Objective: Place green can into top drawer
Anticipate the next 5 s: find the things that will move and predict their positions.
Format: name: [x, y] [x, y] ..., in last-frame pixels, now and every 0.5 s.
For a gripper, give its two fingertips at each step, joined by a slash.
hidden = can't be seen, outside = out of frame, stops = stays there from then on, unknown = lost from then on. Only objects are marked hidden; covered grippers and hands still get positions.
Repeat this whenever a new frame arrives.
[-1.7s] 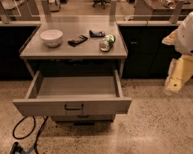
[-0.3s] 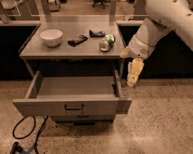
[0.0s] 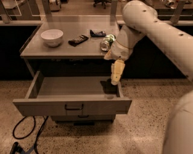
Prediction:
robot gripper with yellow fingers: [114, 84]/[105, 58] [113, 85]/[104, 60] [117, 81]/[116, 54] [121, 74]/[129, 46] [120, 69]/[129, 41] [107, 55]/[115, 28] [97, 46]/[105, 18] [93, 38]/[101, 11] [95, 32]/[103, 7] [94, 39]/[99, 15] [95, 41]/[100, 18]

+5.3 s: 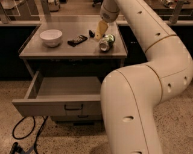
green can: [107, 43] [107, 43] [107, 43] [107, 43] [107, 43] [107, 43] [107, 43] [107, 43] [107, 42] [109, 40] [119, 24]
robot gripper with yellow fingers: [96, 41]/[102, 17] [99, 40]/[106, 18] [100, 41]/[108, 21] [101, 43]/[109, 24] [102, 45]/[110, 27] [102, 48]/[108, 31] [102, 51]/[107, 35] [102, 50]/[103, 39] [102, 50]/[102, 42] [103, 47]/[103, 39] [111, 33]/[111, 23]

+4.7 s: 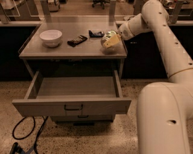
green can: [109, 39] [123, 16] [128, 1] [127, 8] [126, 18] [125, 31] [118, 46] [104, 66] [96, 75] [95, 75] [93, 76]
robot gripper with yellow fingers: [104, 47]/[103, 38] [115, 27]/[114, 16] [119, 10]/[119, 0] [117, 19]/[117, 8] [117, 30]/[117, 18] [118, 41]/[117, 29] [111, 56]/[110, 45] [98, 76]/[97, 66] [91, 85]/[90, 76] [89, 85]/[89, 76] [88, 85]/[88, 76]

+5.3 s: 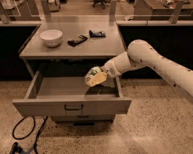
green can: [93, 76] [98, 75] [97, 78] [95, 81] [93, 81] [90, 81] [90, 80] [88, 84] [85, 89] stops
robot gripper with yellow fingers: [88, 85]/[87, 76] [91, 87]/[90, 77] [90, 90]/[90, 81] [88, 92]/[88, 83] [86, 91]/[86, 83] [85, 90]/[84, 83] [84, 89]/[84, 82] [82, 93]/[82, 86] [80, 98]/[79, 91] stops

